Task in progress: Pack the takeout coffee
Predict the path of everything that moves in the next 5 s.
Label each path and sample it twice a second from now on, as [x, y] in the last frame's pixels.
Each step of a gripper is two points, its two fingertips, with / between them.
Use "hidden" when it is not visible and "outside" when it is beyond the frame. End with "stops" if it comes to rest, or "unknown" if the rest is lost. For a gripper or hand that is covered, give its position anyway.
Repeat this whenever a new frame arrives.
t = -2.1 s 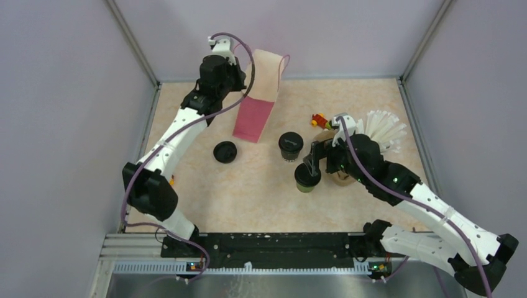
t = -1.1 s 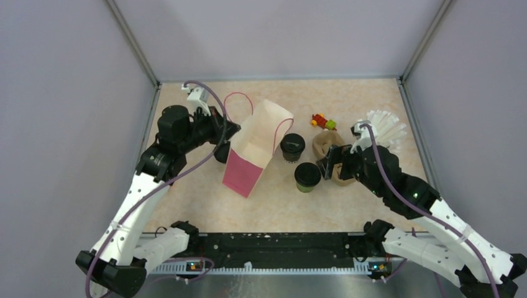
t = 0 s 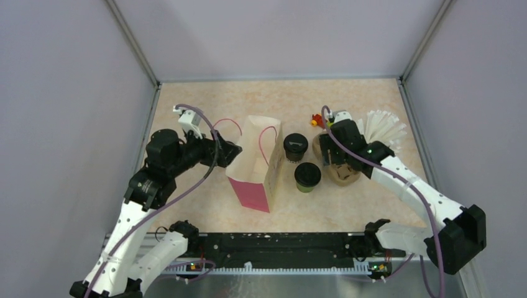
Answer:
brown cardboard cup carrier: [337, 159] [337, 159] [337, 159] [337, 159] [337, 159] [337, 159] [337, 159] [337, 159] [337, 158] [339, 152] [335, 123]
robot's left gripper: [221, 142]/[241, 147] [212, 147]/[234, 155] [214, 155]/[234, 166] [206, 146]/[227, 158] [205, 133]/[228, 139] [202, 134]/[227, 138] [191, 129]/[218, 131] [189, 127]/[216, 130] [187, 127]/[215, 130] [193, 130]/[220, 132] [204, 132]/[226, 135]
robot's right gripper: [326, 156]/[344, 152] [328, 154]/[340, 151] [326, 151]/[338, 148] [327, 151]/[339, 147] [324, 140]/[338, 135] [332, 146]/[344, 141] [333, 154]/[342, 150] [333, 157]/[341, 153] [334, 157]/[340, 154] [336, 151]/[341, 149] [332, 123]/[339, 122]

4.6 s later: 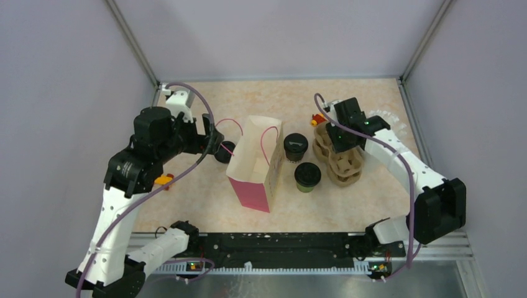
pink and cream paper bag: [255, 163] [255, 163] [256, 164] [254, 167] [256, 169] [259, 170] [261, 170] stops
brown cardboard cup carrier: [339, 151] [334, 112] [298, 109] [239, 123] [243, 133] [252, 145] [258, 152] [258, 157] [257, 160] [259, 164] [260, 168]
robot's left gripper: [197, 132]/[223, 135] [208, 131]/[228, 134] [223, 125]/[223, 125] [222, 135]/[222, 135] [222, 138]/[222, 138] [221, 139]/[221, 139] [221, 140]/[221, 140] [220, 140]/[220, 140] [221, 143]/[221, 143] stops
robot's right gripper: [336, 148]/[342, 146] [331, 112]/[338, 112] [294, 109]/[299, 109] [234, 124]/[240, 125] [242, 134]/[248, 134] [250, 147]/[257, 147] [257, 152]/[264, 151] [254, 156]/[261, 155] [252, 157]/[259, 155] [256, 165]/[262, 163] [253, 167]/[262, 165]

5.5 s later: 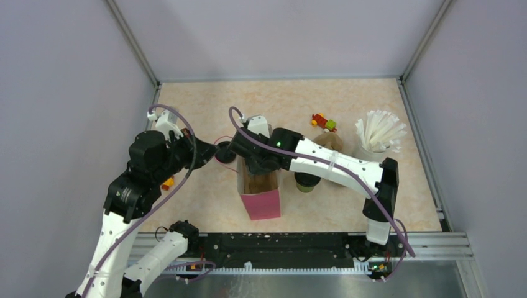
pink and cream paper bag: [259, 173] [259, 173] [260, 173] [260, 173] [260, 173] [260, 173] [260, 173] [260, 174] [262, 174] [260, 172] [251, 164]
robot's left gripper: [219, 146]/[219, 146] [212, 150]/[223, 146] [189, 140]/[208, 138] [205, 134]/[224, 133] [215, 122]/[234, 121] [222, 118]/[241, 118] [213, 114]/[231, 111] [210, 116]/[229, 112] [215, 119]/[233, 115] [206, 119]/[225, 117] [201, 134]/[221, 134]
robot's right gripper: [253, 169]/[265, 166] [251, 172]/[260, 169] [241, 151]/[256, 148] [265, 148]/[286, 146] [261, 134]/[283, 132] [272, 158]/[293, 154] [265, 161]/[282, 156] [261, 164]/[283, 158] [269, 170]/[285, 165] [269, 161]/[269, 161] [262, 144]/[262, 144]

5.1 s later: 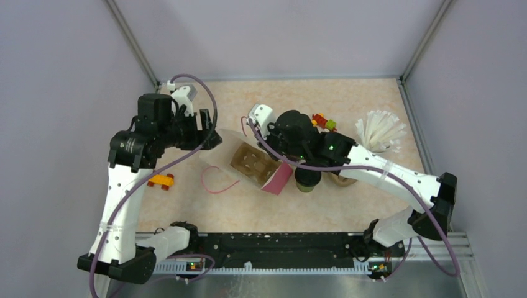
brown cardboard cup carrier: [254, 164] [255, 168] [255, 170] [255, 172] [256, 174] [250, 170] [244, 166] stops
robot's left gripper: [201, 138]/[221, 139] [200, 146]/[220, 145] [206, 153]/[218, 153] [217, 152]/[217, 152] [217, 153]/[217, 153] [210, 151]/[210, 151] stops
robot's right gripper: [259, 144]/[259, 144] [256, 148]/[256, 148] [258, 147]/[258, 147] [256, 154]/[263, 138] [280, 149]/[295, 130] [298, 150]/[320, 143] [299, 174]/[320, 168] stops

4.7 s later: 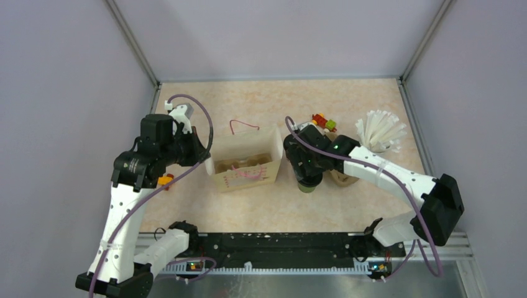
pink and cream paper bag: [245, 159] [245, 159] [245, 158] [247, 160] [249, 160] [255, 158] [262, 165] [258, 170] stops
brown cardboard cup carrier: [243, 166] [243, 167] [243, 167] [244, 166] [247, 166] [251, 166] [259, 169] [259, 173] stops
green coffee cup with black lid: [308, 177] [311, 165] [315, 153] [298, 135] [277, 140] [260, 153] [261, 173] hidden hidden hidden hidden
robot's left gripper: [209, 153]/[209, 153] [209, 153]/[209, 153] [211, 153]/[211, 153] [211, 152]/[211, 152] [214, 151]/[214, 151] [225, 151]/[225, 151] [229, 148]/[231, 149] [219, 162]/[230, 163] [221, 169]/[226, 169] [229, 158]/[229, 158] [221, 165]/[232, 169]
robot's right gripper: [299, 174]/[319, 166] [300, 174]/[319, 168] [308, 159]/[328, 153] [308, 129]/[327, 115] [270, 150]/[282, 128] [264, 160]/[271, 137] [265, 180]/[267, 156] [262, 187]/[264, 163] [261, 191]/[262, 167] [262, 181]/[264, 158] [267, 188]/[267, 166]

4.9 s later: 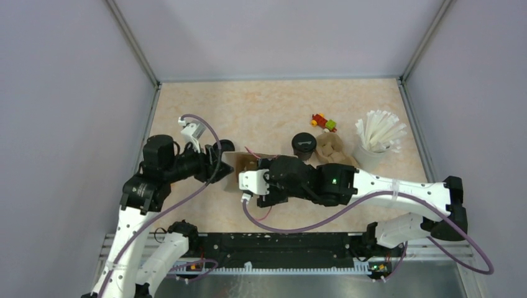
green coffee cup with black lid: hidden hidden [262, 175] [257, 173] [254, 172] [256, 173] [257, 173] [259, 172] stops
robot's left gripper: [222, 164]/[233, 167] [215, 174]/[228, 176] [218, 176]/[227, 177] [223, 170]/[223, 170] [222, 171]/[225, 173] [219, 181]/[227, 183] [222, 183]/[224, 183] stops
robot's right gripper: [267, 188]/[267, 166] [266, 195]/[265, 173] [265, 195]/[264, 174] [263, 188]/[261, 167] [258, 185]/[256, 164] [258, 186]/[256, 166] [257, 190]/[255, 170] [266, 185]/[263, 165] [266, 182]/[259, 163] [262, 175]/[256, 157] [268, 179]/[262, 161]

